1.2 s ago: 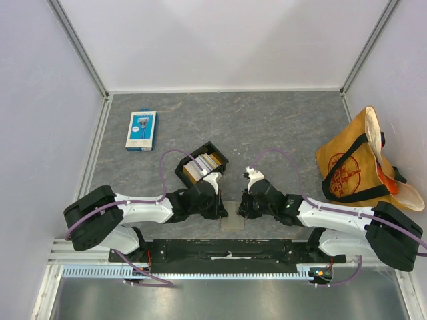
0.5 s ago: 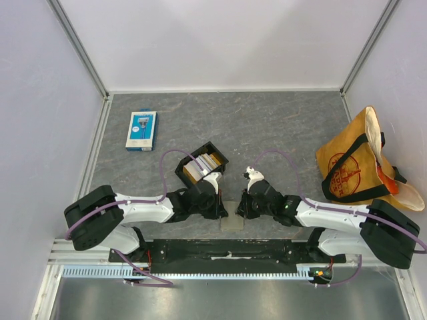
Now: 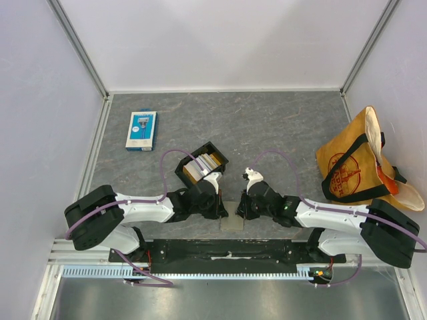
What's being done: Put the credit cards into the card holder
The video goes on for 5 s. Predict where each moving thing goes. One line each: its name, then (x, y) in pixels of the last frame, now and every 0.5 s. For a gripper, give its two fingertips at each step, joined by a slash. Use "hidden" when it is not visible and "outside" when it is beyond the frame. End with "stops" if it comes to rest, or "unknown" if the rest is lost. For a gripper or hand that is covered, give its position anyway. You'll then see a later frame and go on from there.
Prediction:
robot's left gripper: (227, 214)/(227, 214) (227, 214)/(227, 214) (228, 214)/(228, 214) (228, 213)/(228, 213) (233, 222)/(233, 222) stops
robot's right gripper: (236, 213)/(236, 213) (235, 213)/(235, 213) (237, 220)/(237, 220) (239, 219)/(239, 219) (240, 221)/(240, 221) (239, 222)/(240, 222) (239, 224)/(239, 224) (240, 226)/(240, 226) (239, 224)/(239, 224) stops

